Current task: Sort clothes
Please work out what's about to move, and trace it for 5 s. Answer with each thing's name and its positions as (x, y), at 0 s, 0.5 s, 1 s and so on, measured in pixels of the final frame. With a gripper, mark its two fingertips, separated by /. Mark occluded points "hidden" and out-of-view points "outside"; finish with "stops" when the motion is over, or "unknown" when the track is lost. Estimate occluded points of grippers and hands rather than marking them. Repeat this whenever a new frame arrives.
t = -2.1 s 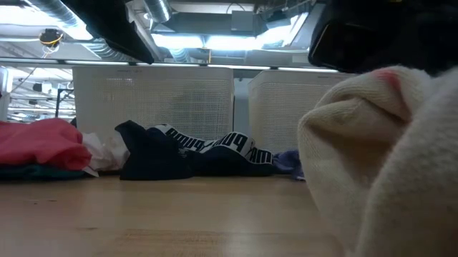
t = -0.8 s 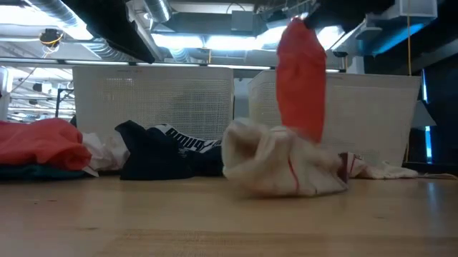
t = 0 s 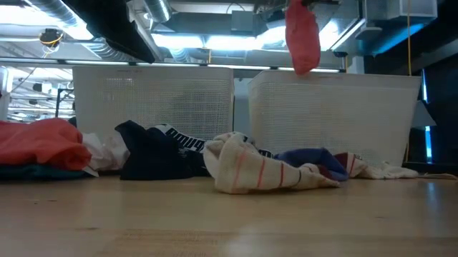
red sock: (41, 144) (41, 144) (41, 144) (41, 144) (41, 144) (41, 144) (40, 147) (36, 152) (69, 92) (147, 59) (156, 57)
robot's left gripper: (153, 61)/(150, 57) (153, 61)/(150, 57) (153, 61)/(150, 57) (142, 64)/(139, 60) (118, 75)/(113, 70) (76, 93)/(68, 88) (48, 133)/(34, 129) (38, 145)/(23, 140) (85, 86)/(85, 85) (155, 48)/(155, 47) (166, 45)/(166, 45)
robot's right gripper: (302, 4)/(302, 4) (308, 44)/(310, 44) (307, 45)/(319, 53) (317, 16)/(317, 39) (297, 59)/(292, 81) (263, 52)/(260, 73) (254, 65)/(255, 83) (254, 67)/(255, 84) (248, 56)/(250, 75) (202, 27)/(208, 53) (172, 37)/(179, 52)

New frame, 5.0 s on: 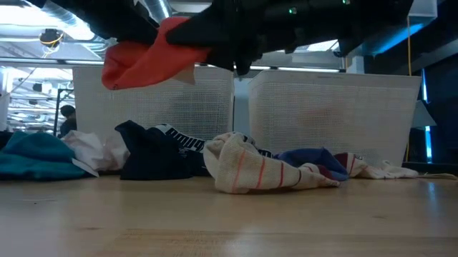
red sock: (156, 57) (154, 60) (204, 52) (262, 53) hidden hidden hidden hidden hidden hidden hidden
blue sock: (311, 163) (311, 163) (311, 163) (311, 163) (311, 163) (311, 163) (311, 163) (311, 163) (311, 163) (311, 163) (307, 150)
robot's left gripper: (166, 45)/(166, 45) (169, 44)/(166, 40) (136, 49)/(125, 39) (127, 81)/(120, 75) (134, 74)/(127, 68) (134, 74)/(127, 68) (131, 80)/(123, 74) (129, 93)/(124, 88) (134, 95)/(129, 91) stops
robot's right gripper: (172, 37)/(179, 52) (178, 54)/(179, 54) (221, 35)/(221, 35) (282, 29)/(284, 28) (302, 68)/(303, 67) (303, 84)/(316, 79) (287, 59)/(300, 65) (274, 12)/(276, 34) (282, 94)/(276, 106) (306, 163)/(302, 154) (302, 161)/(302, 160)

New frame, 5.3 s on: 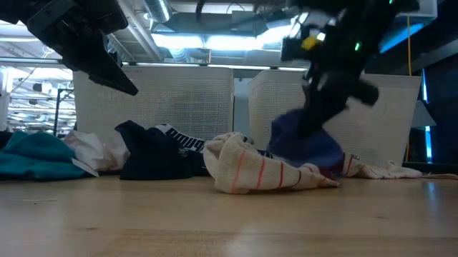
blue sock: (304, 142) (308, 76) hidden hidden hidden hidden hidden hidden hidden hidden hidden
robot's right gripper: (299, 136)/(299, 135) (301, 60)/(301, 60) (321, 12)/(322, 11) (315, 53)/(321, 51) (298, 50)/(311, 54) (291, 28)/(296, 41) (285, 93)/(289, 93) (285, 137)/(288, 131) (275, 165)/(278, 159) (276, 174)/(278, 171) (283, 167)/(284, 167)

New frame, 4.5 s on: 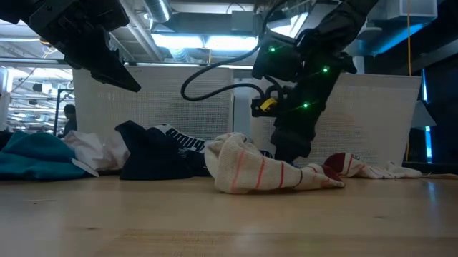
blue sock: (282, 167) (283, 165) (273, 126) (283, 69) (303, 40) hidden hidden hidden hidden hidden hidden
robot's right gripper: (277, 174)/(278, 171) (282, 164)/(283, 164) (279, 106)/(279, 106) (290, 41)/(290, 40) (314, 29)/(315, 29) (331, 82)/(335, 78) (323, 76)/(334, 71) (320, 40)/(329, 46) (349, 88)/(352, 86) (342, 143)/(348, 140) (337, 151)/(343, 150)

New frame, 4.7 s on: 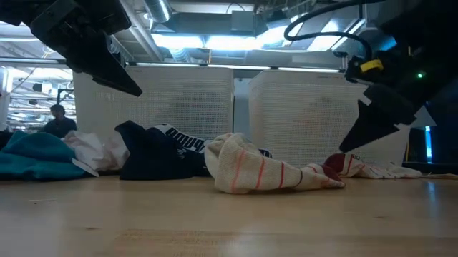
cream striped sock: (369, 168) (370, 168) (365, 164) (332, 140) (297, 83) (296, 57) hidden hidden hidden hidden hidden
robot's right gripper: (340, 149)/(346, 147) (342, 163)/(346, 160) (343, 171)/(344, 170) (310, 134)/(311, 134) (279, 51)/(279, 51) (281, 34)/(282, 33) (291, 64)/(293, 63) (286, 60)/(298, 59) (288, 30)/(285, 43) (284, 71)/(272, 85) (265, 145)/(253, 151)

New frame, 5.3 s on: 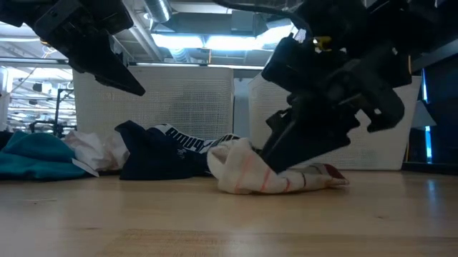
cream striped sock: (268, 171) (270, 134) (283, 35) (298, 50) (306, 67) hidden hidden hidden hidden hidden hidden
robot's left gripper: (143, 93)/(138, 89) (143, 93)/(138, 89) (143, 93)/(139, 88) (143, 92)/(139, 88) (144, 92)/(139, 88) (144, 92)/(139, 88) (143, 92)/(138, 88) (91, 122)/(80, 117) (50, 141)/(37, 138) (86, 129)/(71, 120) (47, 108)/(36, 103)
robot's right gripper: (264, 169)/(255, 170) (265, 126)/(265, 127) (278, 31)/(278, 31) (291, 43)/(292, 44) (301, 65)/(304, 65) (291, 33)/(298, 42) (291, 33)/(286, 49) (269, 124)/(267, 130) (254, 146)/(257, 146) stops

